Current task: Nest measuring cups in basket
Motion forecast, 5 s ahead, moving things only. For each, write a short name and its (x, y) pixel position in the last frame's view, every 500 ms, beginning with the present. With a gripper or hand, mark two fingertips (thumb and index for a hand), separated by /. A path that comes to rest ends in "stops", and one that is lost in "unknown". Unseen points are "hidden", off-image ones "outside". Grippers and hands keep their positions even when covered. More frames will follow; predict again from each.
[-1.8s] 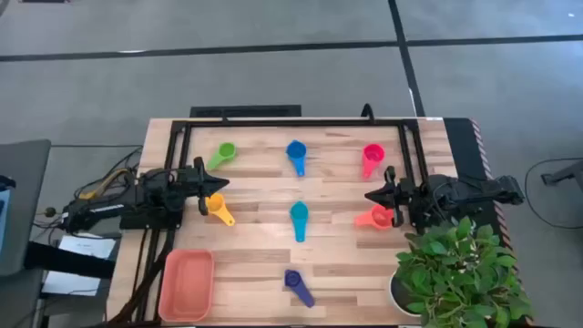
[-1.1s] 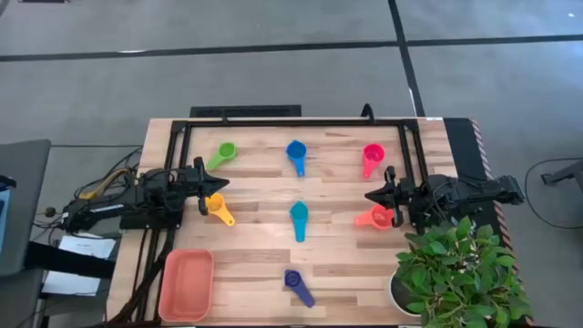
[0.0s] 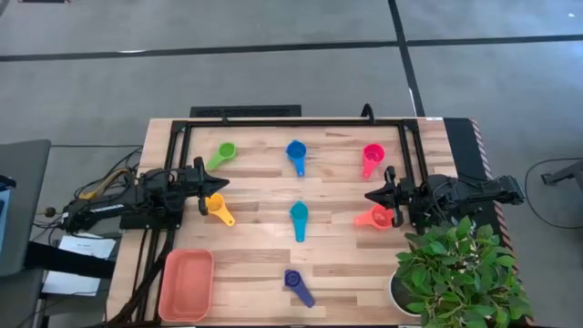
robot's left gripper: (230, 182)/(230, 182) (230, 182)/(230, 182) (229, 177)/(229, 177) (225, 165)/(225, 165) (227, 167)/(227, 167) (246, 170)/(246, 170) (279, 171)/(282, 175) (308, 183)/(310, 189) (338, 193)/(340, 199) (373, 188)/(375, 194) (367, 155)/(371, 160)
robot's right gripper: (364, 196)/(364, 194) (364, 196)/(364, 194) (364, 196)/(364, 194) (367, 190)/(367, 188) (372, 162)/(372, 161) (368, 162)/(368, 162) (360, 165)/(360, 165) (367, 156)/(367, 155) (370, 158)/(372, 156) (370, 159)/(374, 156) (377, 155)/(383, 154)

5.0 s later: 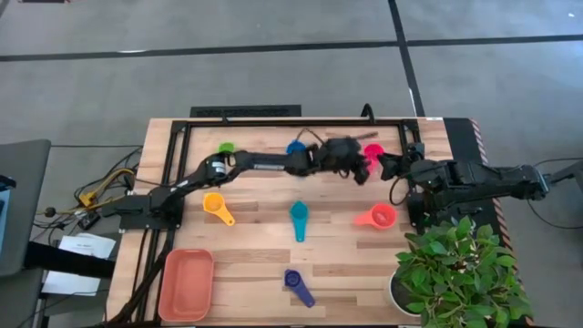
pink measuring cup: (372, 159) (372, 159) (372, 159) (372, 158) (372, 156) (370, 153) (366, 155) (366, 167) (369, 184) (379, 211) (381, 214)
robot's left gripper: (367, 155)/(371, 160) (357, 143)/(363, 147) (359, 151)/(366, 156) (362, 164)/(369, 169) (362, 168)/(368, 172) (364, 167)/(366, 168) (363, 168)/(363, 168) (358, 182)/(358, 182) (354, 198)/(354, 198) (364, 220)/(364, 220) (368, 221)/(368, 221)

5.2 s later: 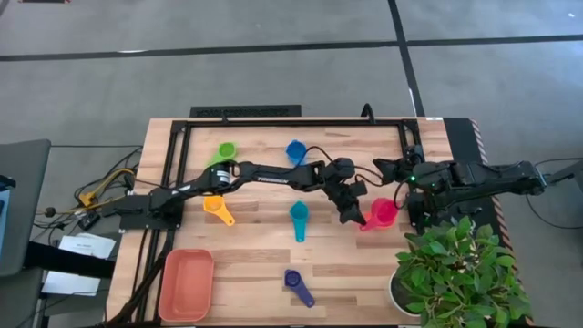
robot's left gripper: (368, 222)/(368, 222) (369, 222)/(369, 222) (367, 221)/(367, 221) (365, 219)/(366, 221) (361, 202)/(361, 207) (354, 197)/(354, 204) (354, 189)/(355, 196) (356, 193)/(357, 200) (359, 201)/(359, 208) (357, 210)/(357, 217) (345, 192)/(346, 199)
robot's right gripper: (373, 161)/(377, 160) (373, 161)/(377, 160) (372, 162)/(376, 161) (372, 163)/(376, 161) (373, 162)/(376, 161) (369, 197)/(371, 195) (372, 226)/(372, 226) (370, 238)/(370, 237) (367, 232)/(368, 232) (365, 228)/(365, 227) (352, 228)/(353, 226)

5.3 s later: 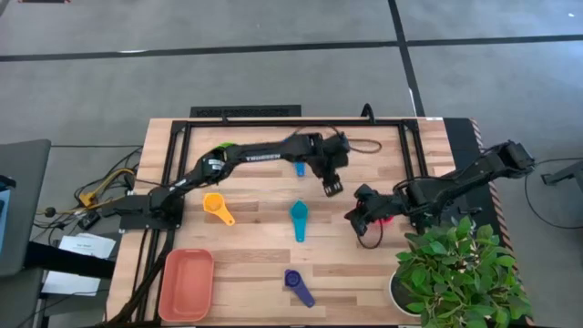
blue measuring cup: (297, 156) (297, 156) (297, 156) (297, 156) (297, 156) (297, 157) (304, 165) (335, 171) (365, 185) (376, 197) (375, 202)
human hand: outside outside outside outside (549, 156)/(541, 151) (522, 56)/(504, 57) outside outside outside outside outside
robot's left gripper: (333, 176)/(336, 182) (313, 153)/(316, 157) (293, 136)/(297, 141) (285, 140)/(290, 143) (285, 137)/(290, 140) (287, 150)/(291, 152) (304, 159)/(304, 159) (336, 157)/(336, 157) (370, 169)/(370, 169) (379, 186)/(379, 186) (381, 194)/(381, 194)
robot's right gripper: (344, 217)/(346, 215) (345, 195)/(347, 193) (343, 182)/(348, 180) (342, 177)/(349, 174) (340, 176)/(347, 174) (340, 177)/(346, 175) (341, 177)/(347, 175) (360, 178)/(363, 178) (390, 160)/(393, 160) (393, 166)/(395, 165) (393, 170)/(395, 169)

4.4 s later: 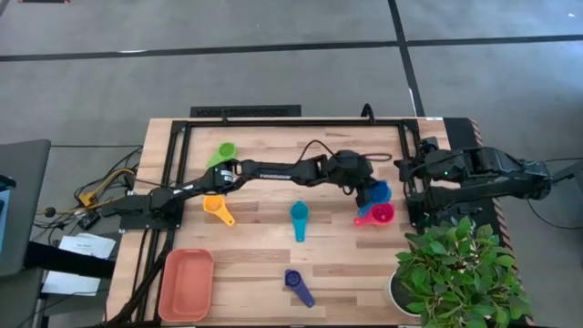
robot's left gripper: (379, 183)/(379, 183) (383, 193)/(383, 193) (380, 194)/(380, 194) (378, 188)/(380, 193) (356, 192)/(358, 195) (351, 197)/(351, 197) (347, 192)/(347, 192) (338, 181)/(338, 181) (344, 200)/(344, 200) (349, 206)/(349, 206) (352, 208)/(352, 208)
robot's right gripper: (393, 163)/(396, 163) (393, 170)/(395, 169) (393, 170)/(395, 169) (393, 170)/(395, 169) (404, 185)/(407, 184) (401, 197)/(401, 197) (399, 204)/(399, 204) (385, 202)/(385, 202) (390, 203)/(390, 202) (392, 214)/(392, 214) (389, 226)/(389, 226)

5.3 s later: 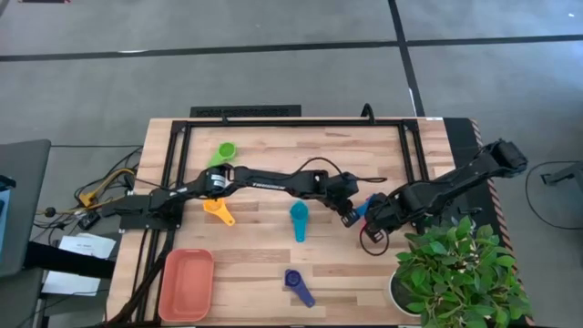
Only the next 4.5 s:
robot's left gripper: (352, 209)/(352, 209) (353, 215)/(353, 215) (353, 217)/(353, 217) (353, 216)/(353, 216) (359, 219)/(359, 219) (359, 223)/(359, 223) (359, 224)/(359, 224) (357, 214)/(357, 214) (361, 213)/(361, 213) (352, 196)/(352, 196)
robot's right gripper: (383, 228)/(384, 228) (381, 228)/(381, 228) (377, 227)/(377, 227) (381, 228)/(382, 228) (374, 222)/(375, 222) (369, 222)/(369, 221) (368, 221)/(368, 220) (371, 226)/(371, 226) (369, 219)/(369, 218) (369, 220)/(369, 220)

